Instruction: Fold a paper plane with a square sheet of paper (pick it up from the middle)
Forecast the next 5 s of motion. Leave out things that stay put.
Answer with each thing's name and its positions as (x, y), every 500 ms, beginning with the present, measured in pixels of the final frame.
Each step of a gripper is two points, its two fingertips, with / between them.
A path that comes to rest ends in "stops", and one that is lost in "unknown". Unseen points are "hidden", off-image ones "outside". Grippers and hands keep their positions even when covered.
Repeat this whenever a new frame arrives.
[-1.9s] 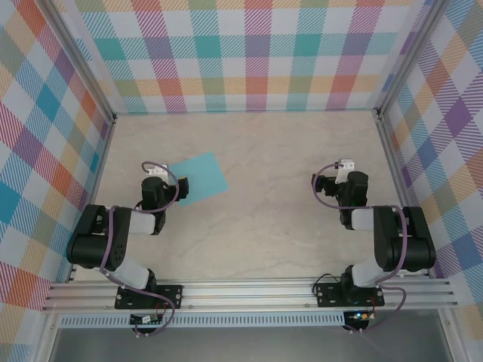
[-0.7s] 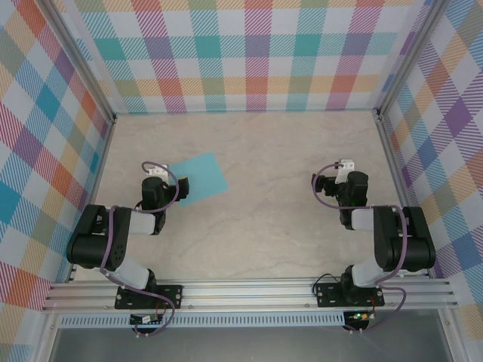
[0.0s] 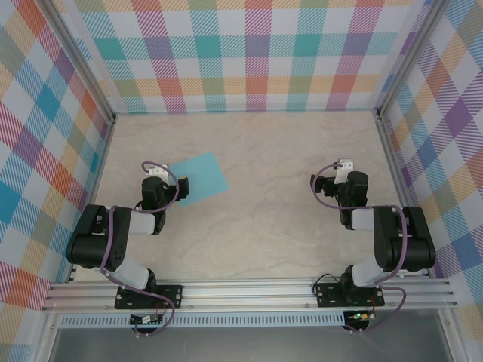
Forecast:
light blue square paper sheet: (197, 179) (197, 179) (197, 179) (205, 184) (226, 196) (238, 204) (238, 204) (238, 204) (242, 206) (249, 209) (256, 213)
robot's left gripper: (157, 179)/(182, 178) (148, 167)/(175, 164) (169, 175)/(190, 163) (191, 176)/(212, 165) (222, 187)/(244, 176) (211, 186)/(234, 174) (170, 205)/(192, 189) (170, 212)/(193, 198) stops
robot's right gripper: (315, 174)/(339, 173) (314, 157)/(337, 156) (301, 176)/(316, 188) (293, 181)/(307, 193) (294, 185)/(308, 197) (269, 195)/(283, 205) (224, 207)/(241, 213) (235, 185)/(254, 189) (255, 197)/(270, 204) (247, 193)/(264, 198) (254, 206)/(271, 211)

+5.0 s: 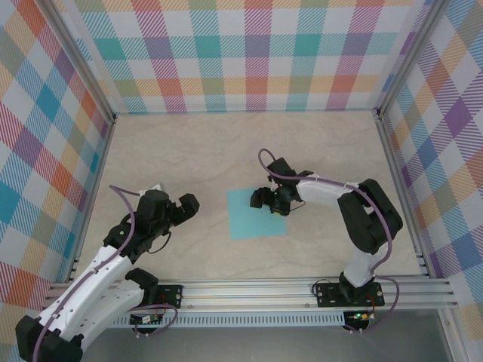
light blue square paper sheet: (256, 213) (258, 213) (261, 213) (261, 213) (261, 213) (261, 214) (262, 214) (262, 214) (261, 214) (259, 215) (251, 195)
robot's left gripper: (171, 213)/(193, 201) (171, 216)/(193, 204) (176, 218)/(198, 208) (177, 218)/(199, 208) stops
robot's right gripper: (254, 206)/(272, 211) (255, 203)/(280, 204) (250, 211)/(276, 209) (248, 211)/(273, 210) (248, 212)/(273, 211) (249, 212)/(270, 211) (247, 212)/(271, 210) (249, 213)/(274, 212) (251, 214)/(273, 213) (258, 213)/(266, 212) (251, 192)/(257, 193)

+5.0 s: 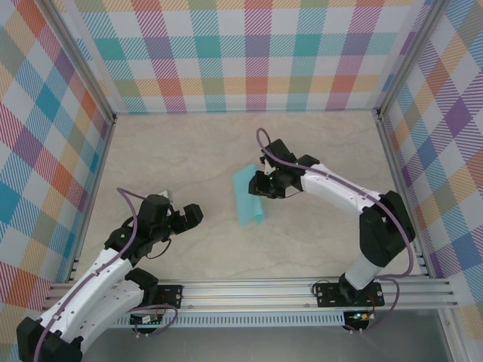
light blue square paper sheet: (251, 195) (254, 203) (259, 204) (261, 206) (265, 210) (267, 211) stops
robot's left gripper: (176, 221)/(198, 212) (196, 220)/(216, 210) (227, 208)/(246, 200) (245, 204)/(258, 199) (256, 204)/(257, 203) (263, 205)/(264, 205) (255, 205)/(263, 203) (239, 197)/(249, 194) stops
robot's right gripper: (251, 192)/(257, 193) (258, 203)/(265, 208) (267, 201)/(278, 209) (268, 206)/(279, 213) (271, 209)/(282, 216) (273, 208)/(285, 216) (275, 211)/(286, 218) (273, 212)/(286, 217) stops

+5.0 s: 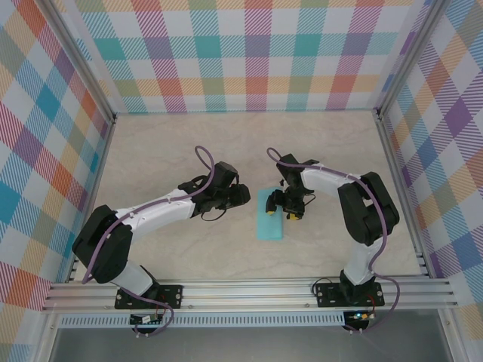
robot's left gripper: (237, 199)/(247, 196) (237, 199)/(247, 196) (246, 203)/(248, 202) (260, 207)/(260, 207) stops
robot's right gripper: (271, 214)/(288, 218) (271, 213)/(288, 218) (272, 214)/(289, 219) (272, 215)/(289, 219) (272, 215)/(289, 220) (272, 215)/(289, 219) (281, 200)/(289, 204) (275, 206)/(277, 208) (279, 214)/(281, 216) (276, 209)/(278, 211) (277, 215)/(279, 217)

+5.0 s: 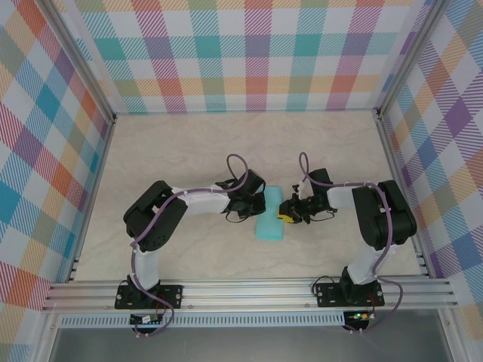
robot's right gripper: (277, 215)/(279, 217) (278, 213)/(279, 214) (279, 225)/(280, 226) (277, 221)/(278, 222) (278, 232)/(279, 233) (278, 237)/(279, 237) (278, 236)/(279, 237) (278, 229)/(279, 229) (277, 214)/(278, 215) (277, 209)/(277, 210) (277, 208)/(278, 208)

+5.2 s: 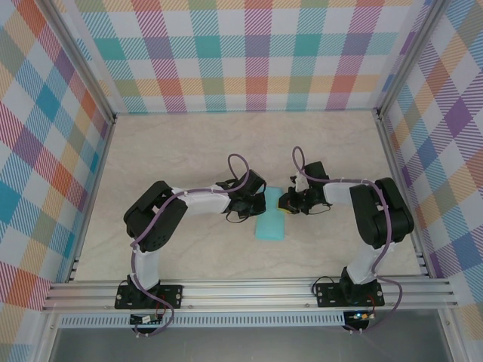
robot's left gripper: (261, 210)/(261, 210) (261, 211)/(261, 211) (261, 211)/(261, 211) (261, 211)/(261, 211) (261, 211)/(261, 211) (260, 211)/(260, 211) (261, 211)/(261, 211) (260, 211)/(260, 211) (258, 212)/(260, 212) (248, 218)/(258, 216) (257, 214)/(268, 211)
robot's right gripper: (277, 207)/(278, 207) (277, 201)/(277, 201) (277, 195)/(277, 195) (277, 194)/(277, 194) (278, 190)/(278, 190) (279, 190)/(279, 190) (278, 210)/(278, 210) (277, 235)/(278, 235) (277, 236)/(278, 236) (278, 221)/(284, 224) (279, 225)/(284, 227)

